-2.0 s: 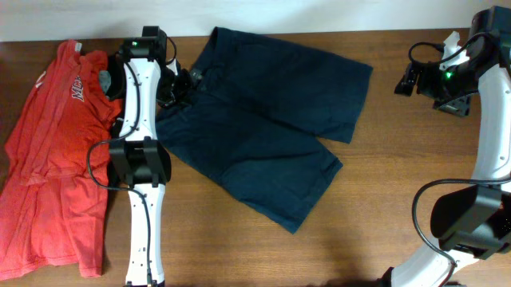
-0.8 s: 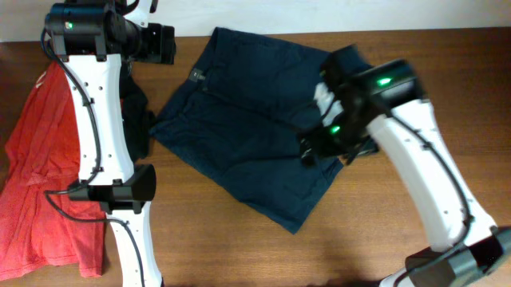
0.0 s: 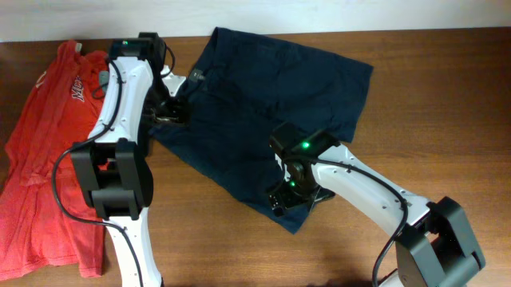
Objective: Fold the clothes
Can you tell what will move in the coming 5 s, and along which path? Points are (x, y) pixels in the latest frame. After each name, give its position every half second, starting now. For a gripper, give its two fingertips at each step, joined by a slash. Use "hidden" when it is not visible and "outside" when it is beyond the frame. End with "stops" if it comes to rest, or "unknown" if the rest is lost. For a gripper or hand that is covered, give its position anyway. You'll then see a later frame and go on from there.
navy blue shorts: (267, 121) (267, 121) (267, 121) (268, 121) (268, 121) (268, 121) (269, 117) (273, 114) stops
robot's left gripper: (162, 127)/(188, 129) (147, 146)/(174, 138) (160, 142)/(177, 134) (172, 138)/(173, 137) (173, 136)/(173, 136) (173, 136)/(173, 136) (173, 138)/(174, 137) (180, 156)/(181, 156) (190, 162)/(191, 162) (184, 127)/(185, 127) (180, 140)/(181, 139)
robot's right gripper: (276, 212)/(311, 201) (276, 212)/(313, 206) (274, 212)/(310, 209) (276, 214)/(305, 216) (264, 221)/(295, 210) (281, 228)/(299, 220) (294, 216)/(294, 215) (331, 195)/(331, 195) (346, 189)/(346, 189) (362, 165)/(362, 165) (372, 178)/(372, 178)

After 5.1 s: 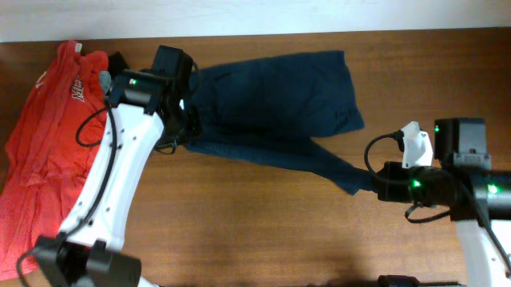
navy blue shorts: (275, 112) (283, 120) (283, 111) (280, 102) (275, 95) (268, 88) stops
robot's left gripper: (181, 139)/(181, 139) (182, 122)/(183, 121) (181, 99)/(181, 98) (176, 84)/(176, 84) (183, 58)/(183, 58) (185, 48)/(193, 44) (177, 43)/(200, 33) (182, 67)/(210, 64) (176, 77)/(192, 76) (182, 75)/(191, 75) (186, 87)/(187, 88)
robot's right gripper: (375, 179)/(375, 179) (376, 134)/(377, 134) (369, 91)/(370, 91) (364, 73)/(364, 73) (355, 68)/(355, 68) (352, 63)/(352, 63) (337, 49)/(371, 47) (330, 68)/(362, 67) (317, 94)/(347, 93) (314, 100)/(348, 99) (308, 109)/(342, 108)

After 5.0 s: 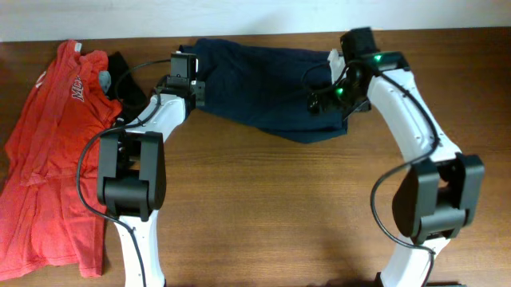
navy blue shorts: (267, 88) (269, 94) (262, 106) (256, 110) (256, 110) (256, 110) (256, 110) (256, 110) (252, 111) (243, 113) (242, 114)
robot's left gripper: (186, 88)/(187, 88) (192, 112)/(192, 112) (192, 149)/(192, 149) (182, 108)/(185, 108) (175, 87)/(181, 86) (173, 83)/(187, 81) (169, 90)/(184, 87) (170, 99)/(187, 96) (182, 100)/(182, 100) (167, 107)/(167, 107) (170, 106)/(170, 106)
robot's right gripper: (309, 108)/(343, 106) (322, 86)/(359, 85) (325, 82)/(363, 81) (326, 79)/(348, 79) (318, 97)/(328, 98) (316, 112)/(326, 113) (314, 119)/(324, 120) (314, 119)/(324, 120) (314, 119)/(324, 120) (315, 119)/(323, 120) (318, 119)/(318, 119)

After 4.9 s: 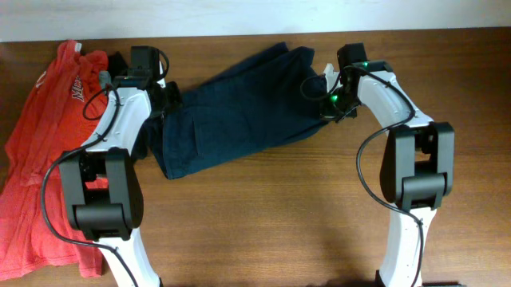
navy blue shorts: (242, 113) (240, 118) (246, 121) (257, 124) (269, 127) (272, 128) (272, 128) (273, 128) (275, 130) (276, 132) (280, 136)
robot's left gripper: (170, 105)/(170, 105) (170, 123)/(170, 123) (166, 129)/(170, 128) (153, 137)/(188, 126) (154, 135)/(188, 124) (157, 119)/(191, 109) (151, 85)/(188, 75) (162, 70)/(197, 66) (166, 67)/(201, 65) (167, 69)/(201, 67) (168, 80)/(202, 77)
robot's right gripper: (318, 117)/(319, 117) (317, 121)/(317, 121) (318, 121)/(318, 121) (346, 136)/(346, 136) (360, 147)/(360, 147) (360, 107)/(381, 111) (360, 108)/(361, 108) (352, 117)/(352, 117) (355, 126)/(355, 126) (361, 144)/(361, 144) (368, 158)/(368, 158)

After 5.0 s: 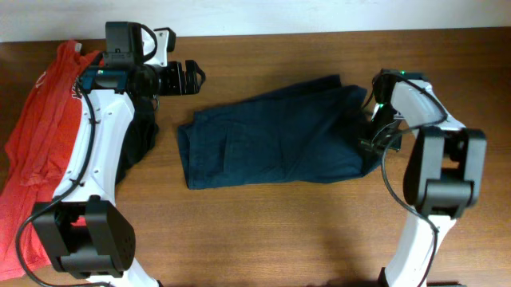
robot's left gripper: (168, 80)/(202, 77) (158, 117)/(194, 109) (144, 134)/(178, 121) (138, 135)/(172, 122) (137, 144)/(171, 130) (147, 152)/(178, 138) (164, 154)/(193, 141) (176, 149)/(201, 137) (197, 149)/(220, 140) (205, 153)/(205, 153) (190, 139)/(191, 138)
robot's right gripper: (368, 158)/(368, 158) (354, 117)/(373, 122) (367, 113)/(367, 113) (358, 123)/(358, 123) (358, 130)/(359, 130) (358, 130)/(359, 130) (358, 131)/(358, 131) (358, 131)/(358, 131) (358, 131)/(359, 131) (358, 133)/(359, 133) (350, 139)/(350, 139)

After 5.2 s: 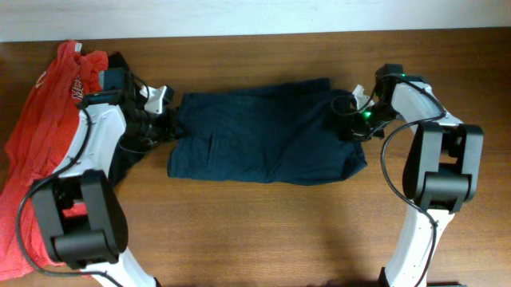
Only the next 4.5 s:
navy blue shorts: (267, 134) (247, 131) (240, 128) (238, 128) (237, 128) (237, 128) (238, 127) (244, 124) (270, 122) (282, 122)
robot's left gripper: (187, 133)/(188, 133) (171, 126)/(171, 125) (165, 124)/(166, 124) (163, 125)/(163, 124) (161, 126)/(162, 126) (161, 126)/(162, 126) (161, 126)/(162, 126) (176, 116)/(177, 116) (243, 102)/(244, 102) (274, 102)/(275, 103)
robot's right gripper: (342, 139)/(342, 139) (324, 139)/(325, 139) (319, 136)/(320, 136) (322, 125)/(322, 125) (329, 127)/(329, 127) (324, 124)/(324, 124) (320, 129)/(320, 129) stops

